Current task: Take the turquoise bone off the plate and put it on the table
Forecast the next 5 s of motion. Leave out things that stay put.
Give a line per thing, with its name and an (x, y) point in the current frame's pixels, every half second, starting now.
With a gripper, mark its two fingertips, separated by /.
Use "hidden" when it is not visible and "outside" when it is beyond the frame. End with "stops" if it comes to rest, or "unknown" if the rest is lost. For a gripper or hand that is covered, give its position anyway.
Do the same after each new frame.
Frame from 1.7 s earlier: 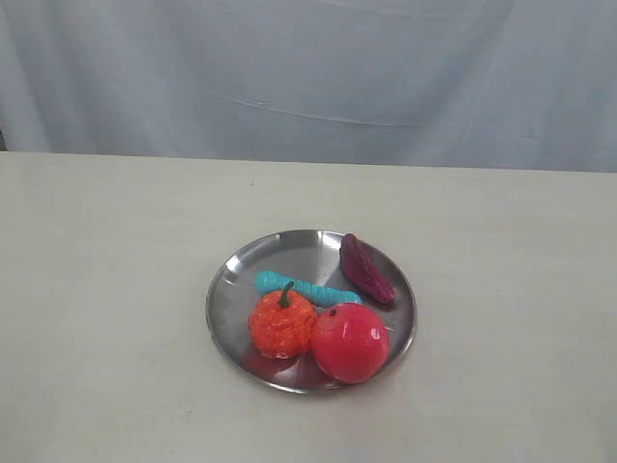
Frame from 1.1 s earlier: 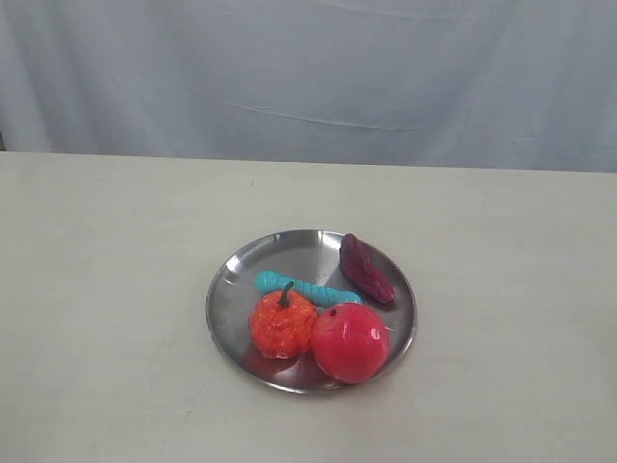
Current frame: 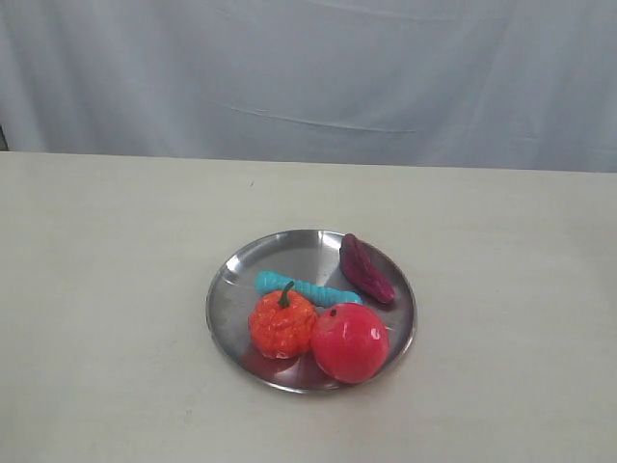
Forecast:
turquoise toy bone: (308, 294) (308, 294) (308, 294) (308, 294) (308, 296) (308, 299) (308, 303) (302, 268) (305, 135) (472, 26) (508, 116)
red apple: (350, 342) (350, 342) (350, 342) (350, 342) (352, 341) (358, 339) (364, 336) (351, 333) (352, 303) (364, 291) (372, 298)
orange toy pumpkin: (282, 324) (282, 324) (282, 324) (282, 324) (283, 326) (283, 331) (283, 337) (278, 327) stops
round metal plate: (311, 311) (311, 311) (311, 311) (311, 311) (312, 310) (313, 309) (314, 307) (314, 300) stops
robot's right gripper: outside (539, 20)/(539, 20) (370, 141)/(377, 137) (297, 247)/(312, 222) (299, 272)/(314, 248) (301, 300)/(316, 277) (301, 318)/(315, 295) (299, 288)/(309, 273) (290, 145)/(308, 134) outside (503, 111)/(526, 114)

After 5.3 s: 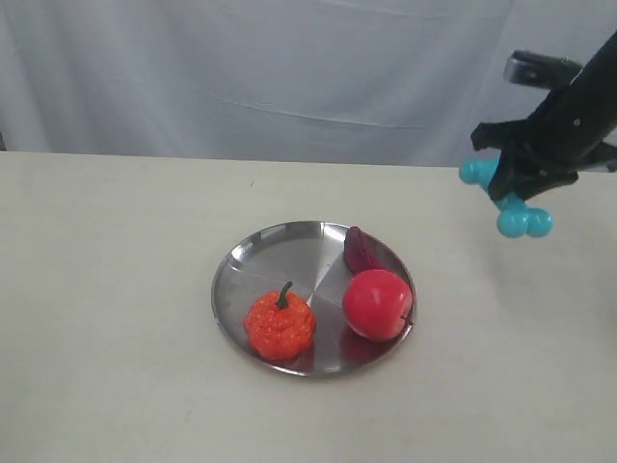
turquoise toy bone: (504, 198) (457, 287) (452, 297) stops
red apple: (377, 305) (351, 317) (351, 325) (351, 317) stops
robot's right gripper: (490, 192)/(512, 195) (439, 290)/(460, 290) (442, 294)/(463, 292) (433, 247)/(476, 243) outside outside outside outside outside outside outside

